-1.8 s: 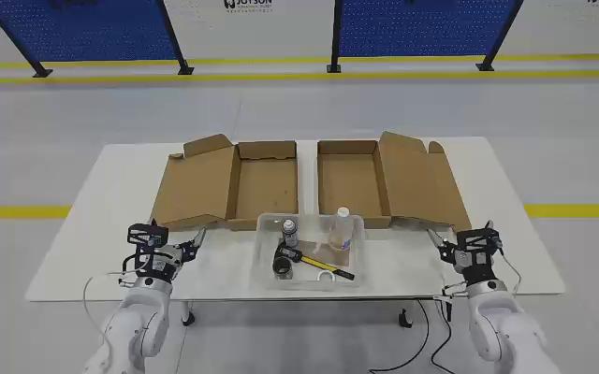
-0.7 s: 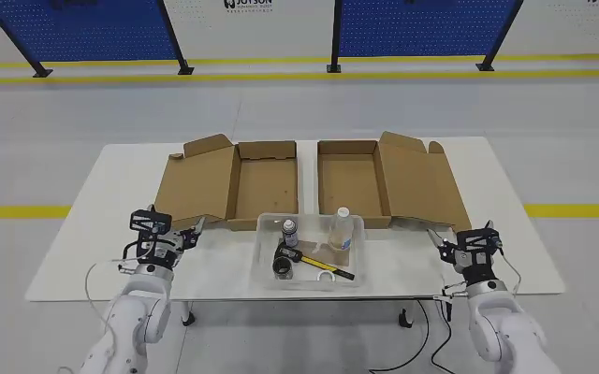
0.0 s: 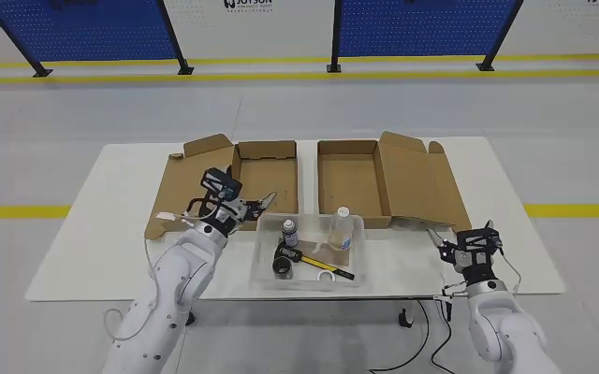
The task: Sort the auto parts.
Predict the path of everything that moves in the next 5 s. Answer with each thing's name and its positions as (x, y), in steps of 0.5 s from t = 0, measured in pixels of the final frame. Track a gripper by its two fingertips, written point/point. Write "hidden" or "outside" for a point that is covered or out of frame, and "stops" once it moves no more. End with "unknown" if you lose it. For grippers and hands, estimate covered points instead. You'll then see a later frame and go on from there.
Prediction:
clear plastic bottle: (341, 230) (341, 230) (341, 230) (341, 230) (341, 230) (341, 230) (341, 230) (346, 225) (351, 217) (349, 222) (349, 222)
white plastic ring: (326, 278) (326, 278) (326, 278) (326, 278) (326, 278) (326, 278) (326, 278) (327, 275) (333, 270) stops
robot's left gripper: (226, 166)/(277, 195) (291, 187)/(331, 228) (323, 199)/(358, 244) (333, 204)/(368, 246) (332, 208)/(367, 247) (329, 209)/(364, 246) (326, 210)/(361, 247) (335, 213)/(356, 236) (337, 217)/(347, 226) (327, 205)/(355, 233) (335, 191)/(370, 229)

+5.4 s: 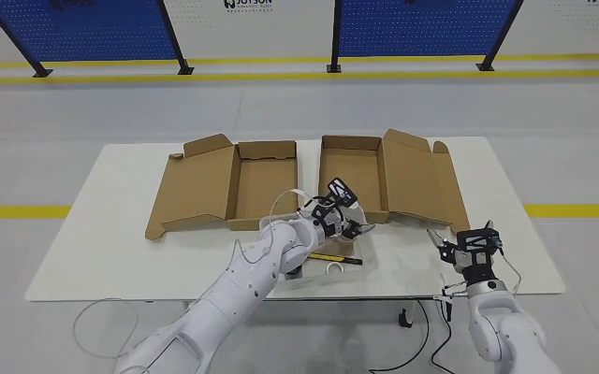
clear plastic bottle: (349, 222) (353, 222) (352, 225) (347, 222) (338, 220) (326, 221) (304, 198) (280, 171) (268, 173) (260, 174) (256, 177)
robot's left gripper: (342, 192)/(374, 228) (354, 196)/(371, 214) (360, 197)/(369, 207) (354, 194)/(361, 202) (341, 186)/(349, 194) (327, 193)/(335, 202) (303, 157)/(313, 165) (276, 144)/(286, 150) (263, 147)/(272, 152) (253, 146)/(262, 150) (250, 152)/(259, 156)

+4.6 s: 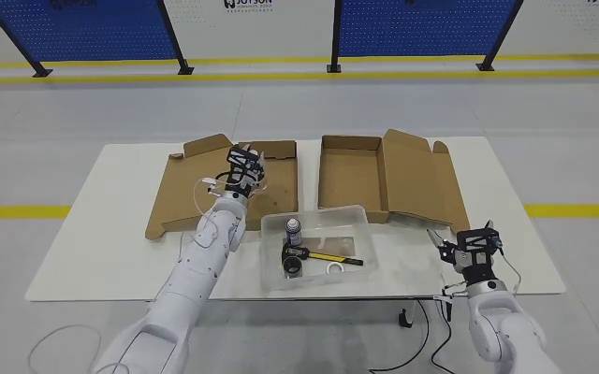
robot's left gripper: (251, 147)/(260, 151) (250, 153)/(259, 157) (232, 144)/(277, 162) (242, 142)/(292, 165) (274, 193)/(317, 228) (279, 216)/(314, 248) (276, 220)/(307, 245) (270, 218)/(305, 243) (276, 214)/(311, 238) (285, 219)/(313, 239) (294, 223)/(307, 232)

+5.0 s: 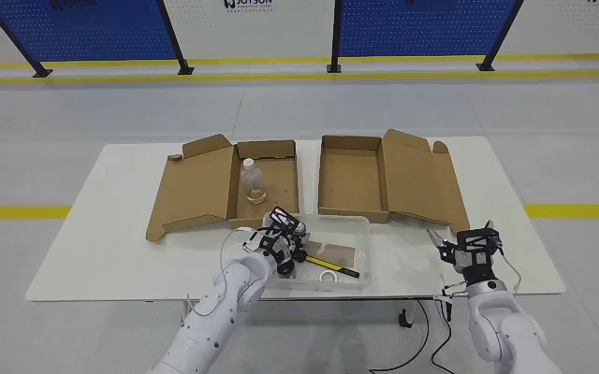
small spray can: (299, 235) (305, 238) (308, 250) (288, 232) (268, 215) (251, 200) (246, 197) (244, 200) (240, 203) (236, 205) (235, 205)
open cardboard box: (227, 186) (227, 186) (227, 186) (227, 186) (227, 186) (227, 186) (227, 186) (227, 186) (221, 189) (214, 193) (214, 193)
robot's left gripper: (294, 223)/(307, 232) (304, 225)/(317, 236) (307, 234)/(320, 248) (289, 209)/(303, 221) (248, 182)/(264, 190) (245, 188)/(260, 195) (238, 184)/(253, 190) (238, 188)/(252, 193) (232, 191)/(252, 198) (221, 189)/(262, 203) (220, 182)/(264, 197)

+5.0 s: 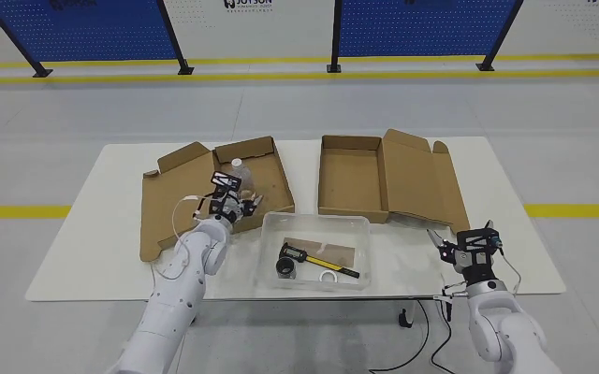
robot's left gripper: (220, 182)/(264, 197) (231, 180)/(277, 207) (256, 209)/(295, 250) (284, 239)/(309, 290) (285, 240)/(309, 290) (282, 225)/(305, 270) (294, 247)/(304, 268) (282, 248)/(293, 271) (279, 249)/(287, 266) (278, 251)/(285, 267) (288, 263)/(288, 264)

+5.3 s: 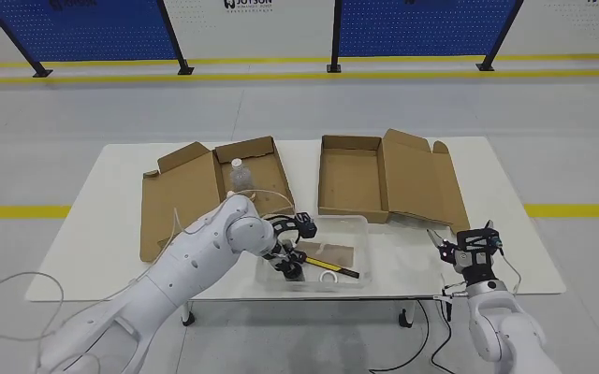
dark metal cylinder: (294, 272) (304, 267) (313, 258) (310, 259) (292, 227) (280, 202) (282, 201) (284, 198) (284, 193) (286, 196) (288, 202)
robot's left gripper: (292, 266)/(292, 268) (301, 258)/(302, 259) (308, 249)/(309, 250) (307, 251)/(307, 252) (283, 209)/(284, 211) (272, 190)/(273, 191) (279, 188)/(279, 189) (277, 192)/(278, 193) (279, 185)/(280, 185) (275, 186)/(276, 187) (282, 192)/(283, 193)

